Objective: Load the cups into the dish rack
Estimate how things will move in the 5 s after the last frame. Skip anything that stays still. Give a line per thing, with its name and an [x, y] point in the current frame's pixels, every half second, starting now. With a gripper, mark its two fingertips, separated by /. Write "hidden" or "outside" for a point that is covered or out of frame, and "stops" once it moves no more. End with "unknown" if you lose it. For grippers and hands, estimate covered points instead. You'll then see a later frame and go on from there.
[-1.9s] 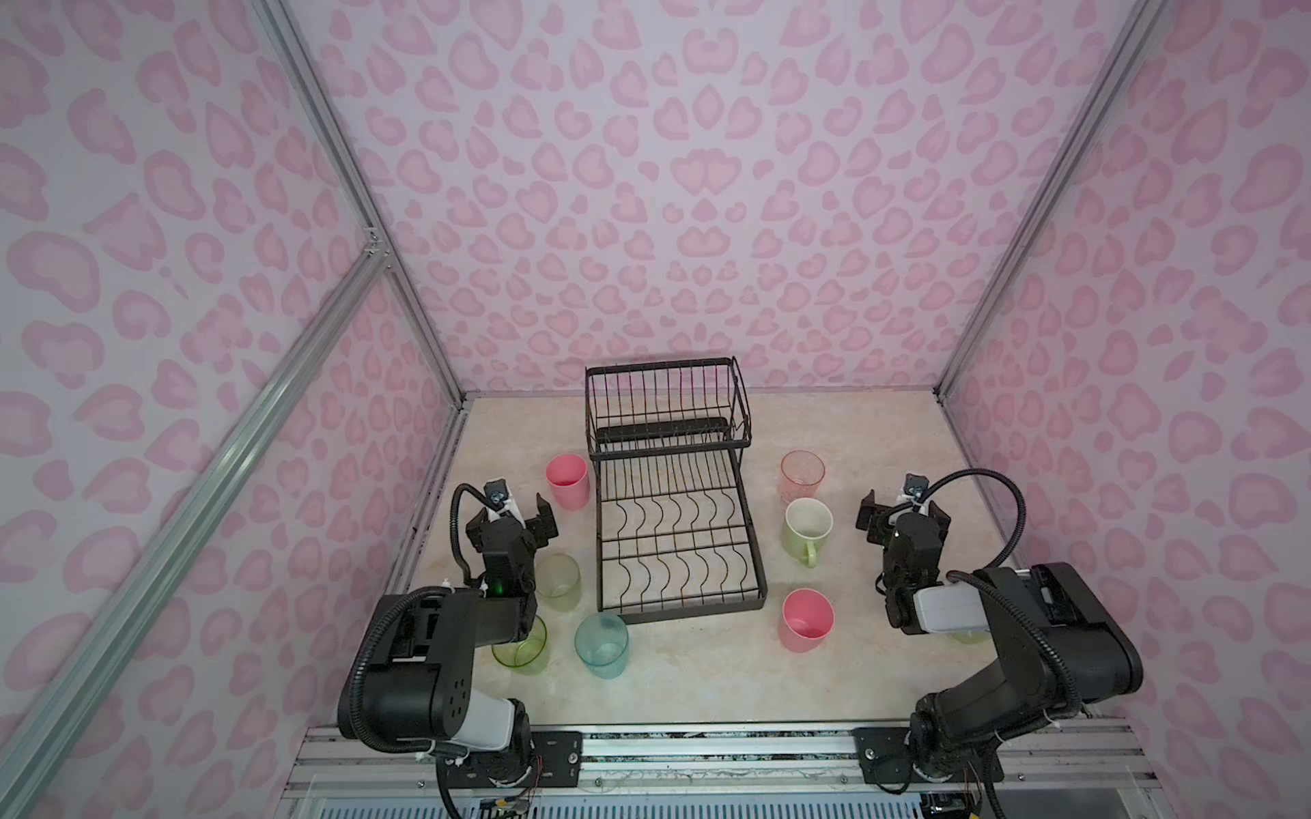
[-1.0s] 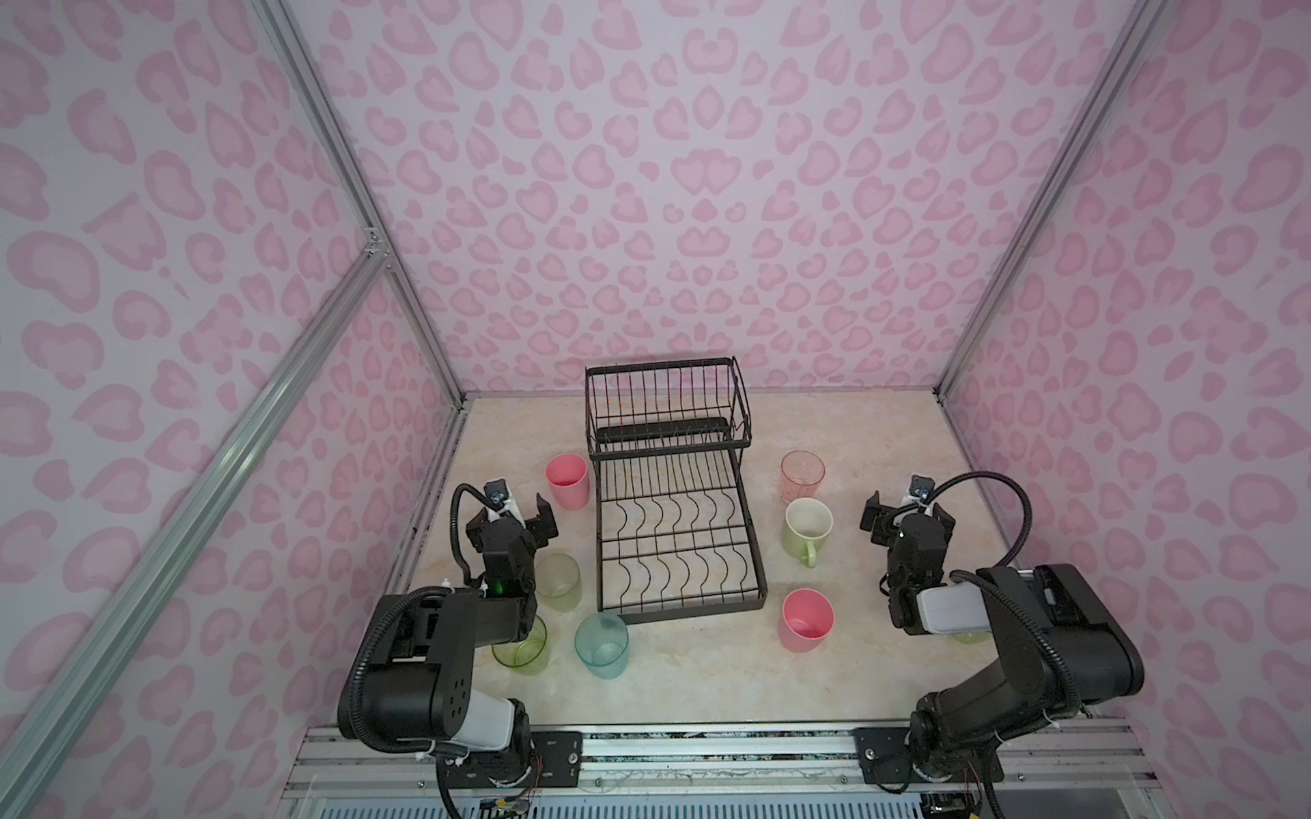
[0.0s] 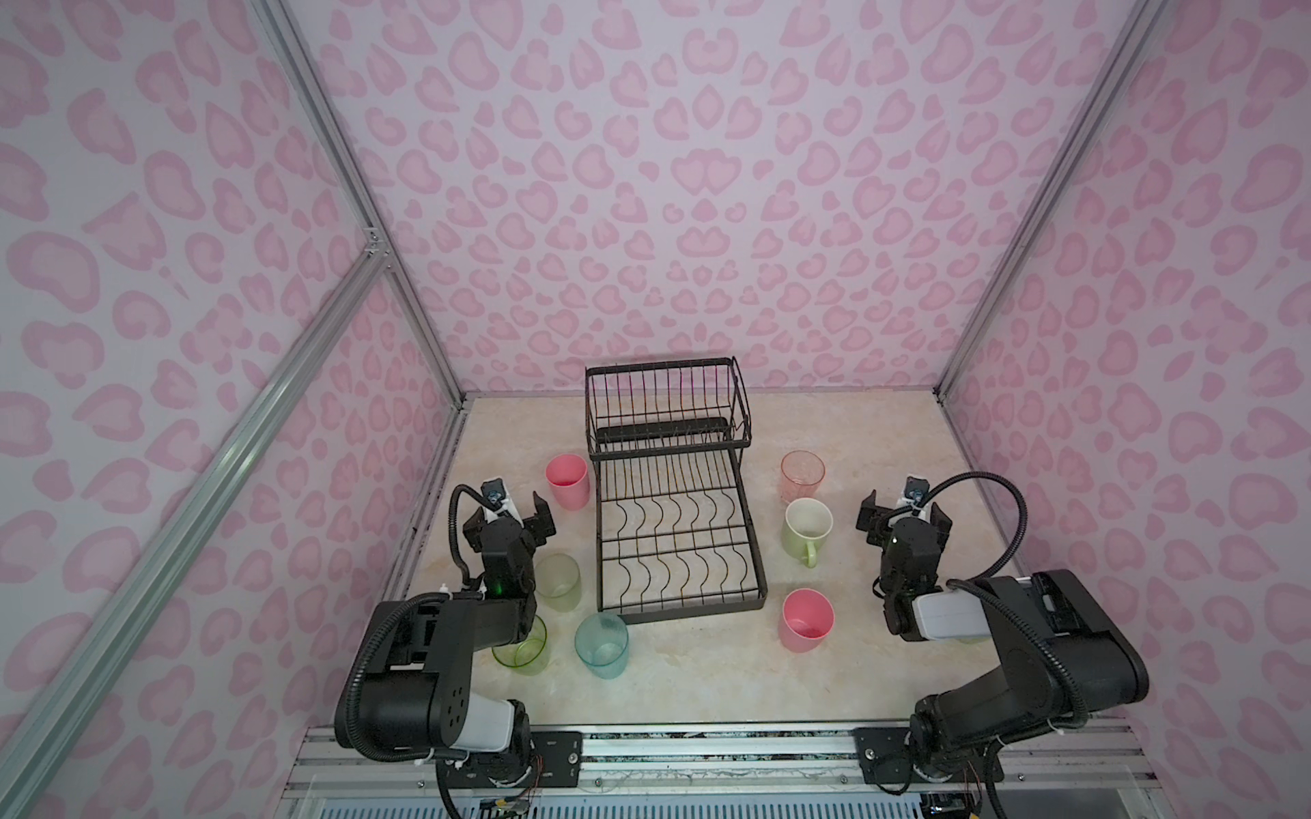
pink plastic cup: [567, 481] [567, 481] [567, 481] [567, 481] [567, 481] [569, 486] [567, 481] [533, 459] [520, 418] [582, 389] [647, 401]
robot's left gripper: [484, 508]/[535, 495] [468, 479]/[520, 461] [463, 453]/[518, 434] [498, 494]/[541, 476] [526, 491]/[555, 478] [542, 495]/[552, 490] [545, 488]/[547, 487] [509, 468]/[512, 466] [502, 427]/[504, 425] [565, 397]/[566, 396] [654, 411]/[655, 410]
robot's right gripper: [877, 495]/[932, 507] [893, 480]/[950, 496] [874, 420]/[932, 436] [825, 410]/[872, 418] [796, 417]/[839, 419] [769, 422]/[811, 420] [768, 426]/[812, 423] [781, 413]/[829, 417] [770, 409]/[812, 418] [753, 406]/[784, 420] [730, 409]/[745, 426]

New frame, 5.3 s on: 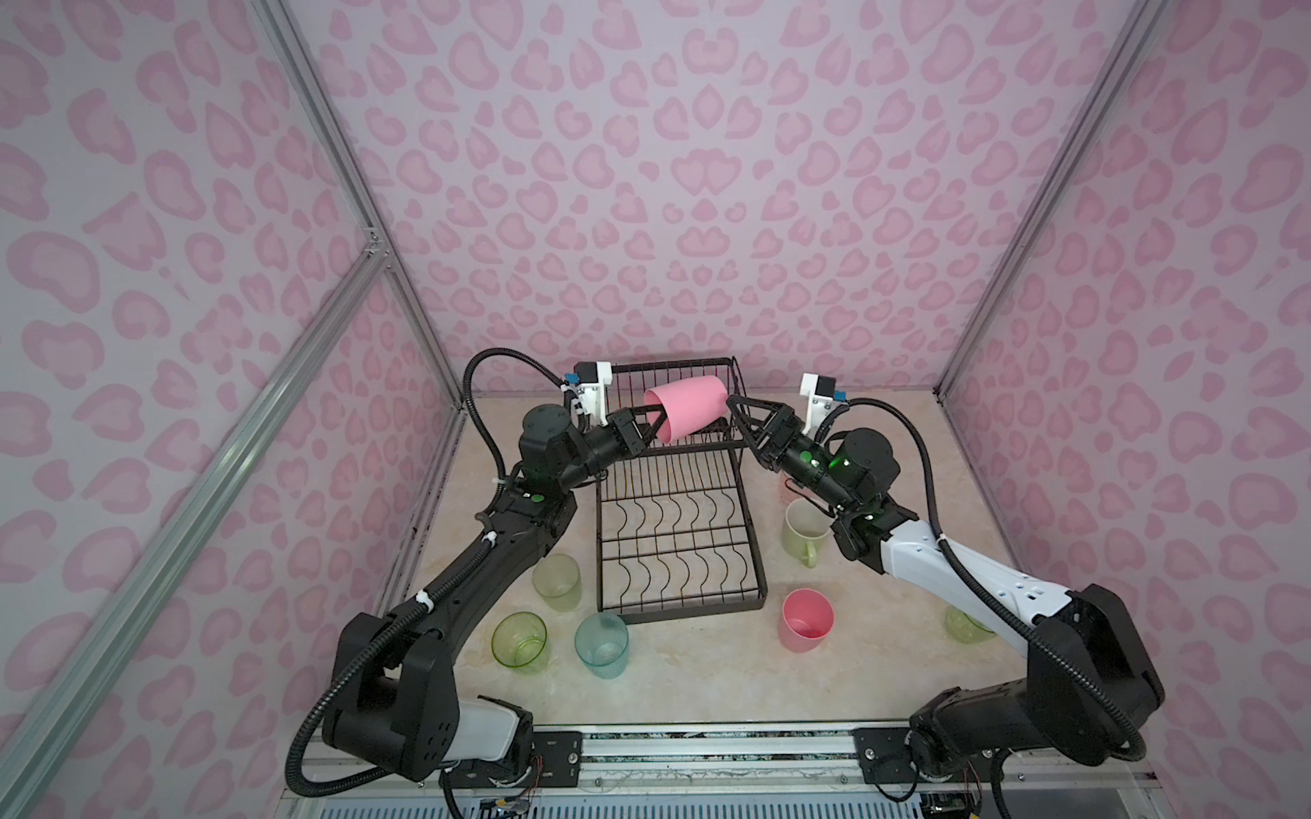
pink plastic cup: [686, 407] [696, 405] [702, 408] [706, 408] [710, 403] [714, 397] [715, 391] [715, 385] hidden hidden [714, 395]
robot's left gripper: [667, 409]/[668, 409] [681, 408]/[682, 408] [688, 413]/[689, 413] [691, 411]/[693, 411] [689, 416]/[699, 413] [644, 418]/[683, 413] [622, 420]/[666, 417] [617, 421]/[661, 419] [608, 418]/[653, 418] [603, 414]/[647, 412] [576, 408]/[622, 398]
robot's right gripper: [730, 399]/[736, 418] [721, 385]/[720, 413] [722, 385]/[724, 415] [721, 380]/[725, 408] [719, 380]/[727, 401] [724, 373]/[749, 381] [707, 366]/[741, 364] [696, 359]/[732, 355] [693, 369]/[727, 363] [692, 371]/[730, 366] [694, 368]/[748, 363]

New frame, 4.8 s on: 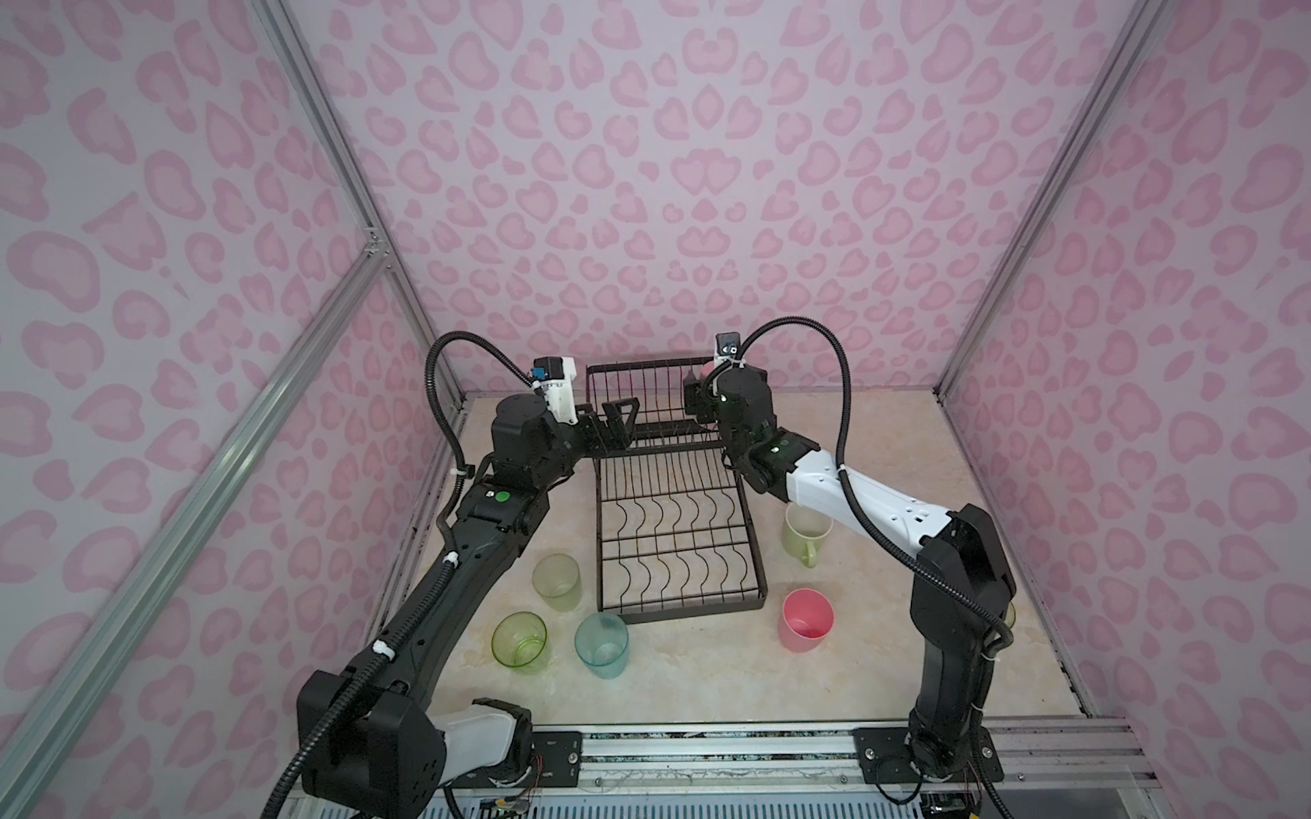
pale frosted cup: [557, 579] [557, 579] [557, 579] [557, 579] [557, 579] [559, 581] [560, 570] [542, 526] [522, 437] [582, 360] [692, 343]
robot's left gripper: [592, 407]/[636, 402] [560, 432]/[604, 413] [523, 477]/[573, 450] [510, 547]/[554, 527] [514, 583]/[547, 570] [532, 588]/[553, 580] [541, 582]/[544, 581] [525, 536]/[528, 535] [477, 441]/[480, 439] [568, 349]/[571, 348] [679, 343]/[682, 343]
robot's right gripper: [692, 373]/[742, 367] [702, 344]/[759, 340] [729, 362]/[786, 354] [753, 419]/[807, 406] [776, 441]/[825, 430] [773, 443]/[820, 434] [769, 442]/[816, 434] [770, 424]/[820, 421] [810, 387]/[855, 402] [796, 357]/[831, 378] [792, 328]/[817, 354]

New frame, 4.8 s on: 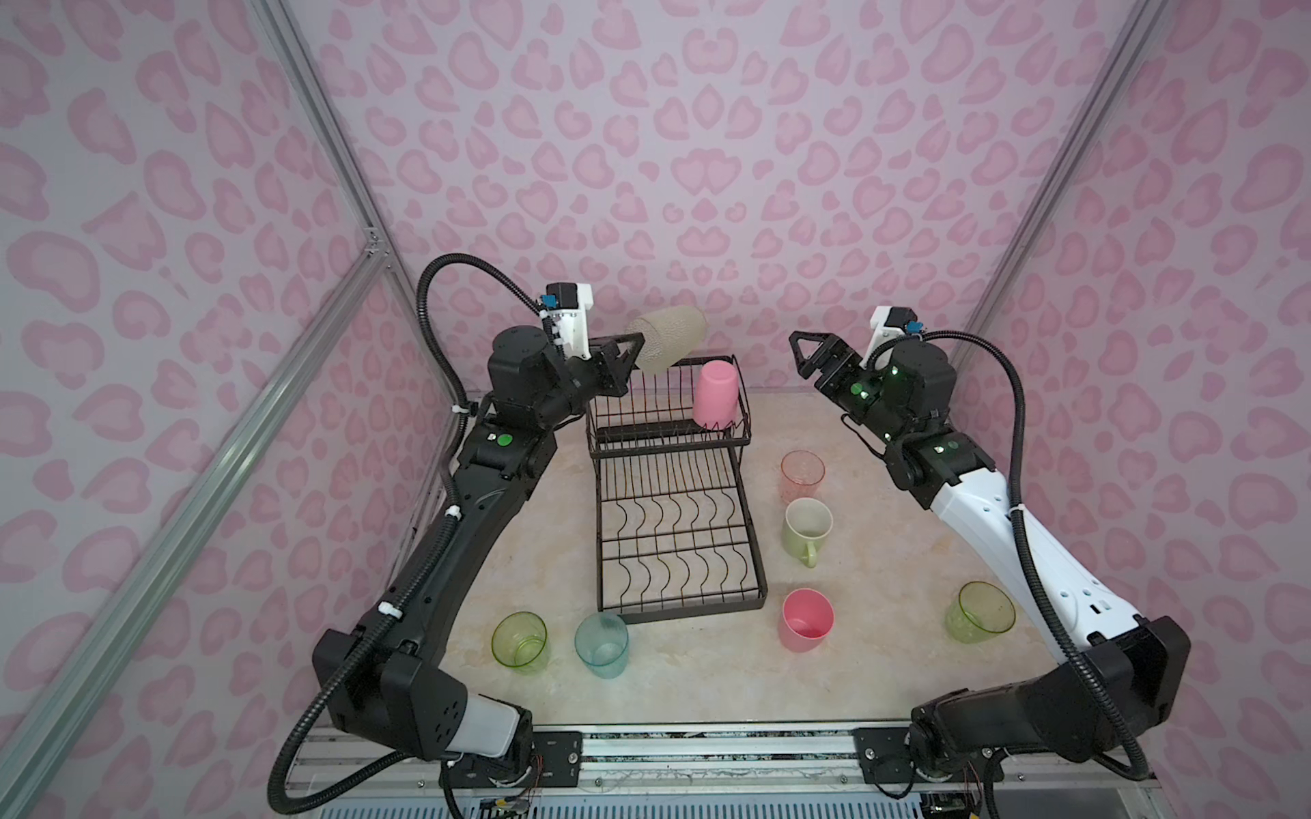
pale frosted cup: [666, 338] [731, 351] [763, 350] [775, 352] [778, 353] [779, 355] [780, 358] hidden hidden hidden hidden
robot's left gripper: [642, 338]/[644, 338] [709, 349]/[711, 349] [738, 345]/[739, 345] [752, 347]/[754, 347] [758, 347]/[761, 348] [745, 343]/[762, 348] [672, 340]/[706, 335] [583, 369]/[621, 352] [533, 418]/[570, 391] [539, 430]/[575, 403] [544, 429]/[578, 403]
robot's right gripper: [794, 335]/[823, 360] [796, 319]/[810, 350] [793, 317]/[794, 353] [790, 315]/[790, 353] [786, 321]/[786, 356] [791, 325]/[792, 355] [788, 331]/[799, 356] [696, 340]/[730, 346] [637, 365]/[675, 359] [647, 370]/[682, 365] [647, 376]/[680, 371]

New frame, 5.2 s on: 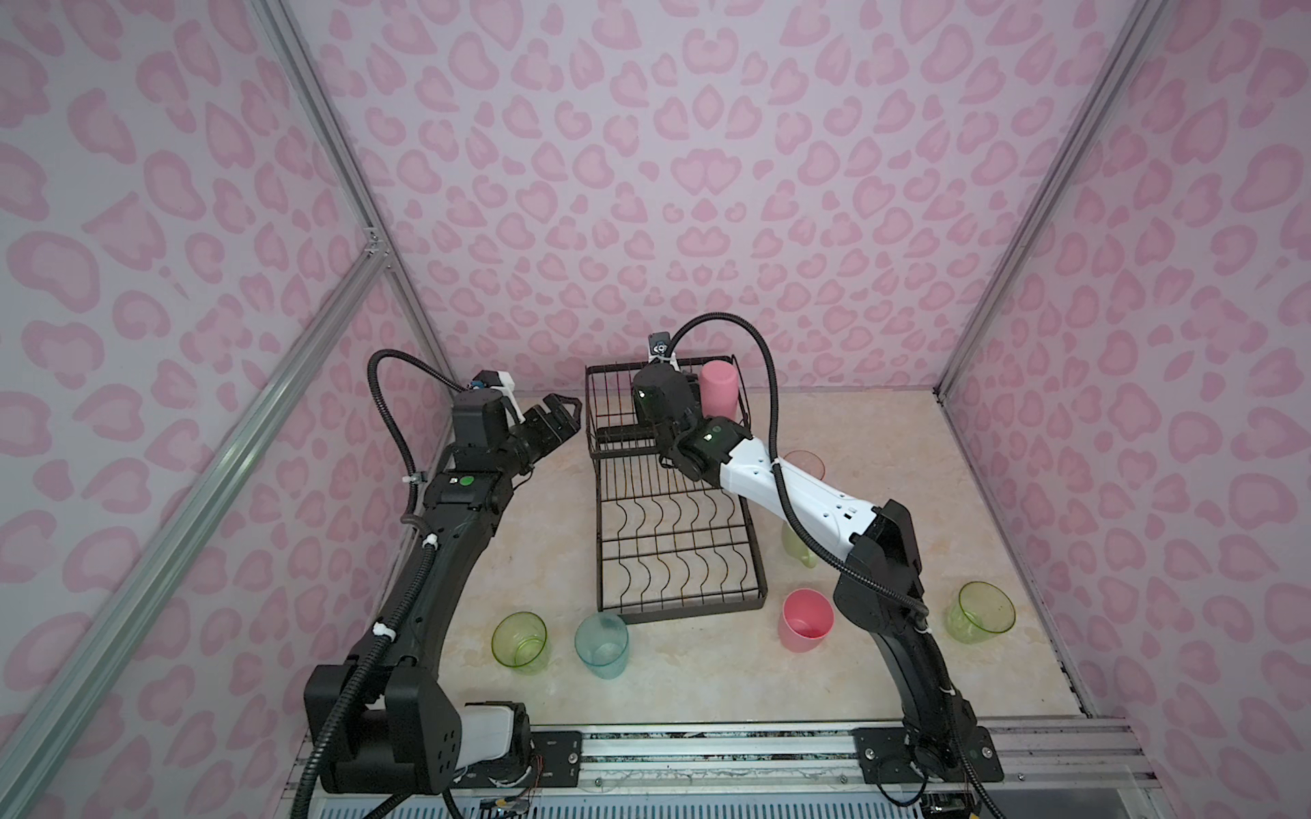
green translucent cup: [520, 641] [520, 641] [520, 641] [520, 641] [520, 641] [520, 641] [520, 641] [520, 634] [518, 622] [508, 549] [494, 448]
robot's left gripper: [544, 429]/[578, 403] [545, 433]/[579, 406] [541, 442]/[576, 413] [520, 475]/[564, 444] [502, 543]/[549, 511] [512, 604]/[550, 571] [518, 632]/[550, 603] [536, 630]/[548, 619] [537, 610]/[541, 607] [530, 544]/[534, 542] [514, 438]/[518, 436]
robot's right gripper: [646, 379]/[680, 374] [643, 381]/[684, 375] [640, 371]/[690, 364] [646, 361]/[696, 352] [690, 384]/[738, 372] [718, 390]/[764, 382] [727, 393]/[771, 388] [721, 397]/[763, 393] [720, 395]/[761, 392] [725, 393]/[766, 392] [736, 380]/[777, 383]

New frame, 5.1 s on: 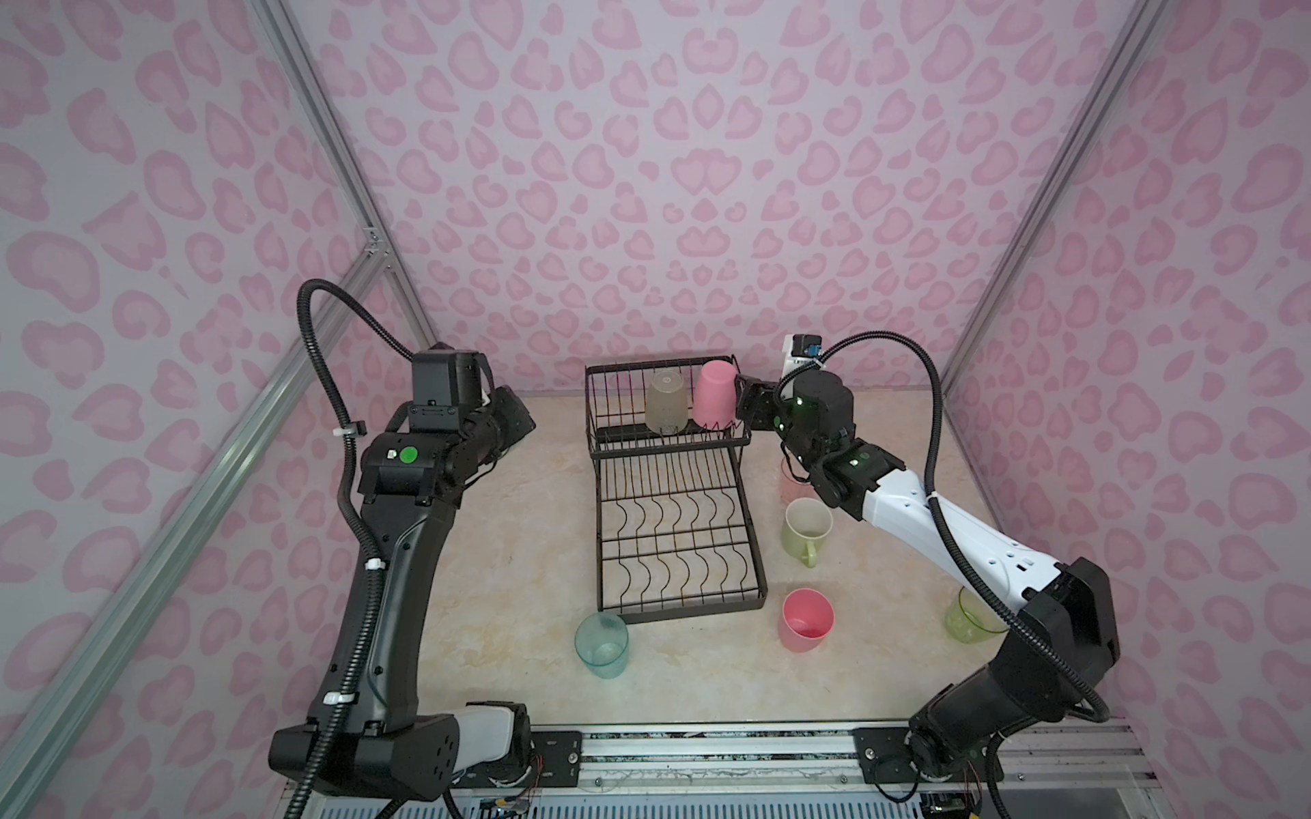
green translucent cup: [492, 426] [563, 395] hidden hidden [504, 381] hidden hidden hidden hidden [503, 383] [506, 383]
robot's left gripper: [511, 416]/[516, 412] [602, 328]/[607, 324] [591, 315]/[598, 311] [510, 367]/[533, 348] [475, 378]/[513, 362] [484, 373]/[523, 372] [481, 384]/[510, 387] [476, 373]/[508, 376] [471, 385]/[497, 388] [463, 387]/[493, 387] [481, 394]/[517, 396]
robot's right gripper: [739, 377]/[779, 380] [771, 348]/[801, 362] [760, 343]/[778, 361] [740, 361]/[774, 367] [732, 389]/[772, 387] [719, 401]/[756, 392] [716, 412]/[752, 396] [718, 409]/[752, 395] [729, 404]/[760, 393] stops

